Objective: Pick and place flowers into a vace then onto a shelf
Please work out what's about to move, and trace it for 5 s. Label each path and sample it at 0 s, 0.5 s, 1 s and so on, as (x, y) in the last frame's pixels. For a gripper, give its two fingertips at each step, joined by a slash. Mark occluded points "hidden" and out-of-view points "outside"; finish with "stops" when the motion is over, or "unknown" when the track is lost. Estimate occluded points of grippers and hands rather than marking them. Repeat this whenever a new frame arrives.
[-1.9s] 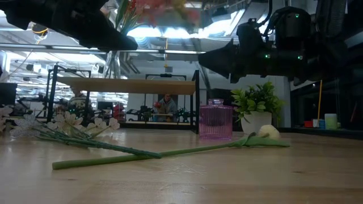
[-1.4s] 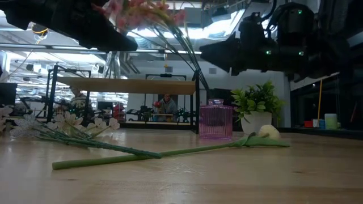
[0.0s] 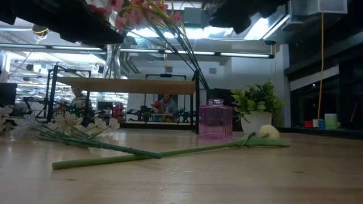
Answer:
cream tulip with long stem: (183, 150) (183, 150) (183, 150) (183, 150) (185, 150) (186, 149) (193, 148) (221, 140) (241, 112) (244, 75) (236, 55)
white flower bunch: (73, 135) (73, 135) (73, 135) (73, 135) (73, 135) (74, 135) (76, 135) (82, 134) (78, 135) (67, 138) (67, 138)
robot's left gripper: (122, 40)/(122, 40) (100, 20)/(100, 20) outside (93, 0)/(93, 0) (93, 1)/(93, 1) (92, 4)/(92, 4) (92, 5)/(92, 5) (93, 5)/(93, 5) (106, 12)/(102, 10) (114, 7)/(109, 3) outside
robot's right gripper: (218, 11)/(211, 23) (229, 2)/(219, 17) (222, 72)/(214, 75) (236, 118)/(228, 118) (234, 124)/(227, 123) (245, 151)/(237, 147) (247, 153)/(244, 152) (262, 145)/(262, 145) (297, 112)/(297, 112) (315, 68)/(315, 68) (286, 48)/(286, 48)

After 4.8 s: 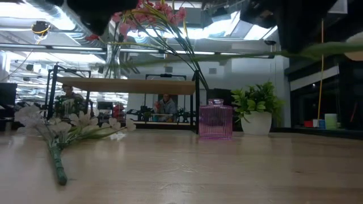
cream tulip with long stem: (245, 56) (222, 52) (217, 50) (206, 47) (210, 49) (222, 52) (228, 46) (212, 25) (186, 1) (181, 0) (179, 0)
robot's left gripper: (135, 2)/outside (148, 15)/(142, 4) (138, 39)/(131, 28) (123, 63)/(116, 55) (135, 63)/(134, 61) (133, 63)/(133, 63) (142, 61)/(142, 61) (127, 63)/(127, 63) (127, 40)/(127, 40) (139, 17)/(139, 16) (148, 27)/(148, 27)
robot's right gripper: (296, 50)/(296, 50) (270, 49)/(270, 49) (264, 49)/(264, 49) (253, 47)/(253, 47) (253, 47)/(253, 47) (248, 43)/(242, 45) outside outside outside outside outside

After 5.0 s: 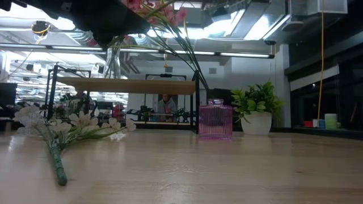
cream tulip with long stem: (179, 0) hidden hidden hidden hidden hidden hidden hidden hidden (221, 9) (219, 18)
robot's left gripper: (148, 27)/(148, 27) outside outside outside outside outside outside outside outside outside outside

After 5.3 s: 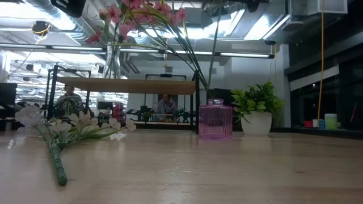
cream tulip with long stem: (218, 23) (224, 25) (221, 33) (217, 40) (222, 49) (227, 57) (234, 61) (239, 62) stops
robot's left gripper: outside outside outside outside outside outside outside outside outside outside (76, 47)/(72, 45)
robot's right gripper: outside (214, 3)/(214, 3) (212, 14)/(212, 14) (207, 20)/(207, 20) (213, 41)/(213, 41) (214, 45)/(216, 48) (219, 57)/(222, 62) (236, 66)/(238, 69) (263, 64)/(261, 69) (275, 31)/(267, 42) (252, 54)/(251, 55)

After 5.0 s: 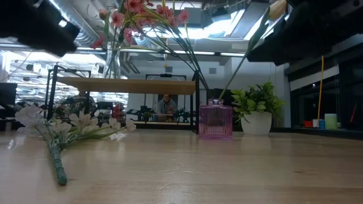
white flower bunch: (67, 138) (67, 138) (67, 138) (67, 138) (67, 138) (65, 138) (60, 138) (63, 141) (62, 140) (58, 133) (64, 113)
robot's left gripper: (76, 47)/(72, 45) (56, 78)/(56, 78) (44, 95)/(44, 95) (70, 95)/(63, 97) (87, 88)/(67, 95) (77, 105)/(51, 112) (68, 139)/(39, 150) (63, 146)/(33, 154) (60, 149)/(39, 153) (44, 150)/(44, 150) (56, 115)/(55, 115)
robot's right gripper: (252, 54)/(251, 55) (252, 60)/(249, 61) stops

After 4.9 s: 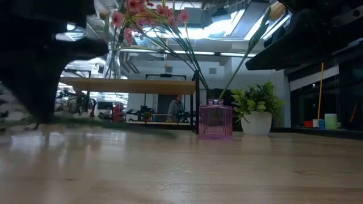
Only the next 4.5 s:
white flower bunch: (56, 120) (99, 86) (125, 71) (139, 70) (138, 71) (141, 71) (144, 72) (148, 72) (154, 72) (159, 71)
robot's left gripper: (48, 123)/(48, 123) (97, 83)/(96, 83) (123, 72)/(123, 72) (133, 70)/(133, 71) (133, 71)/(133, 71) (134, 71)/(134, 72) (138, 73)/(138, 73) (147, 71)/(147, 71) (154, 64)/(154, 64) (151, 63)/(149, 65)
robot's right gripper: (252, 61)/(250, 63) (241, 33)/(240, 37) (239, 21)/(237, 27) (194, 25)/(198, 43) (159, 38)/(169, 59) (154, 59)/(165, 77) (150, 53)/(161, 72) (150, 57)/(160, 74) (153, 63)/(158, 72) (159, 71)/(159, 72)

